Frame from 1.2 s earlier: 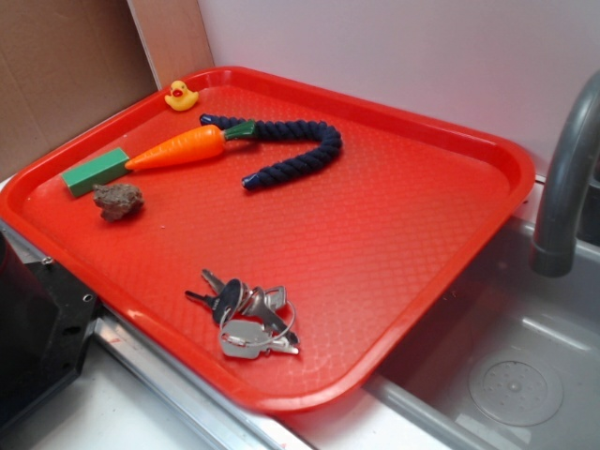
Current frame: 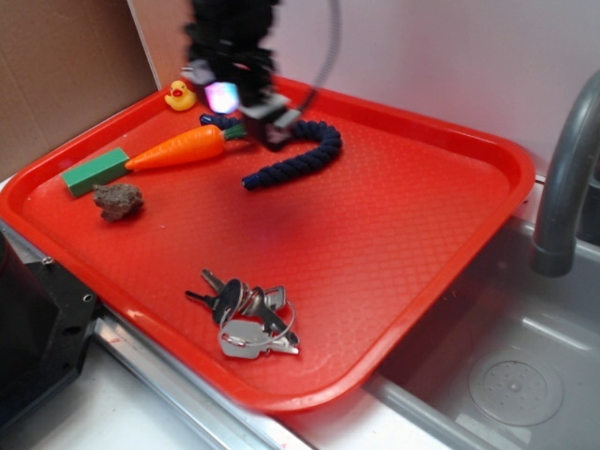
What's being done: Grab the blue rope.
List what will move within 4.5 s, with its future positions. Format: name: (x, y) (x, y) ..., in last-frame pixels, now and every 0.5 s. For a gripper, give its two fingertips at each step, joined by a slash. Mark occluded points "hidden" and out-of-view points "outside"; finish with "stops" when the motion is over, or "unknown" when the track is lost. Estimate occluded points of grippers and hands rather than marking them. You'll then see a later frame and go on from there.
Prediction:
dark blue rope: (285, 148) (285, 149) (285, 151) (286, 153) (286, 155) (289, 152) (297, 151) (290, 161) (251, 140) (178, 96)
orange toy carrot: (189, 146) (189, 146) (189, 146) (189, 146) (189, 146) (189, 146) (182, 138) (167, 128) stops
robot's right gripper: (221, 116)/(265, 139) (281, 151)/(319, 180) (279, 173)/(312, 200) (234, 186)/(247, 198) (184, 136)/(206, 151) (270, 145)/(315, 174) (312, 144)/(350, 167) (294, 170)/(312, 182) (270, 160)/(288, 170) (157, 38)/(180, 43)

